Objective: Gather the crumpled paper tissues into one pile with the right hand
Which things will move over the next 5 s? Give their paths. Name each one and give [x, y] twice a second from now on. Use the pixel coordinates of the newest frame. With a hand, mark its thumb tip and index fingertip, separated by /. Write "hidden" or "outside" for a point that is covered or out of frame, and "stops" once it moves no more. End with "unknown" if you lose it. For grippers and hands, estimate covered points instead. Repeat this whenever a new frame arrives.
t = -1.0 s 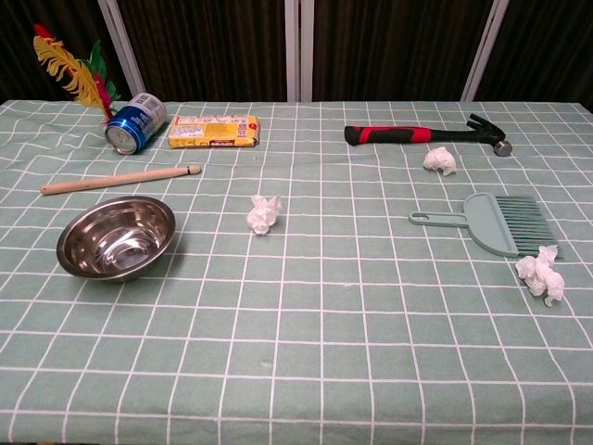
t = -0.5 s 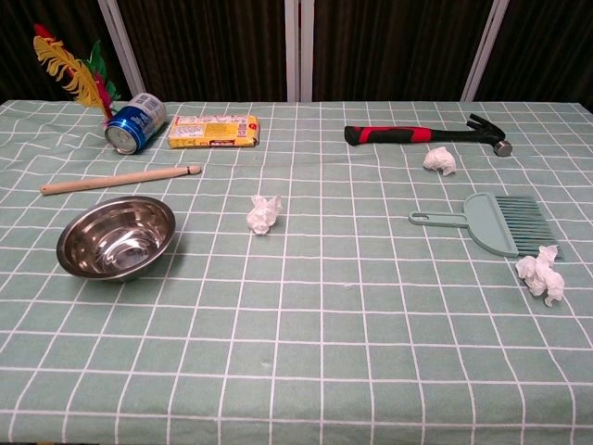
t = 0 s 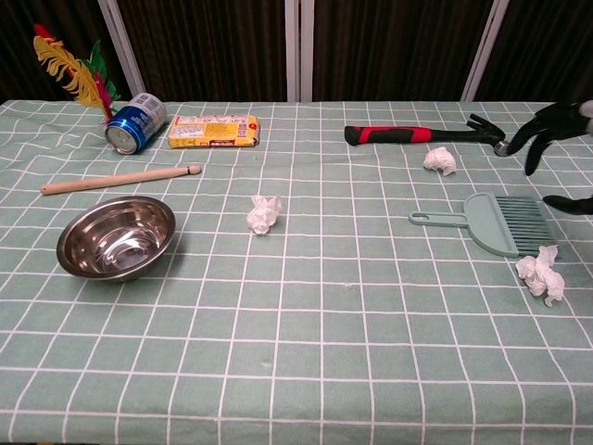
green hand brush: [491, 223] [491, 223] [491, 223] [493, 225] [495, 177] [469, 141] [415, 156] [334, 184] [316, 184] [414, 157] [562, 187]
crumpled white tissue: [264, 214] [264, 214] [264, 214] [264, 214] [264, 214] [264, 214] [264, 214] [262, 215] [258, 217] [253, 218] [251, 219]
crumpled white tissue: [440, 160] [440, 160] [440, 160] [440, 160] [440, 160] [440, 160] [418, 169] [340, 196] [281, 211] stops
right robot hand: [544, 199]/[528, 174] [453, 220]/[430, 189] [446, 231]/[430, 210] [445, 230]/[433, 212] [452, 169]/[438, 151] [429, 128]/[417, 112] [381, 138]/[369, 123] [299, 162]/[287, 145] [282, 158]/[271, 138] [386, 127]/[375, 104] [535, 161]/[523, 136]

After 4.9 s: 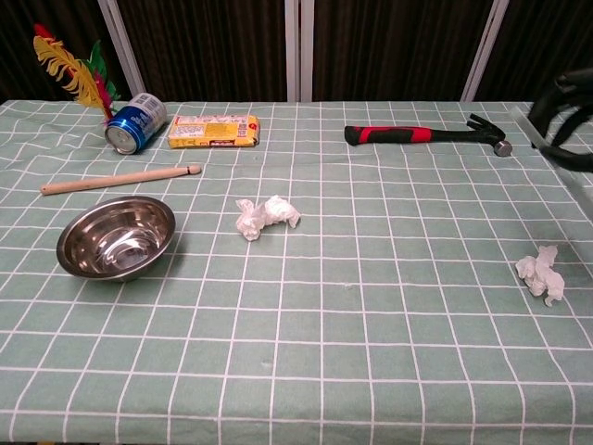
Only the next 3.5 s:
green hand brush: [568, 172] [540, 243] [398, 222] [307, 207] [264, 188] [316, 161] [459, 194] [486, 219]
crumpled white tissue: [540, 274] [539, 275] [411, 254] [320, 236] [290, 232] stops
right robot hand: [541, 150]/[528, 124] [511, 206]/[504, 185] [363, 197]/[357, 173] [265, 185]/[259, 162] [221, 163]/[216, 139] [278, 139]/[272, 114] [424, 186]/[408, 166] [494, 175]/[466, 150]

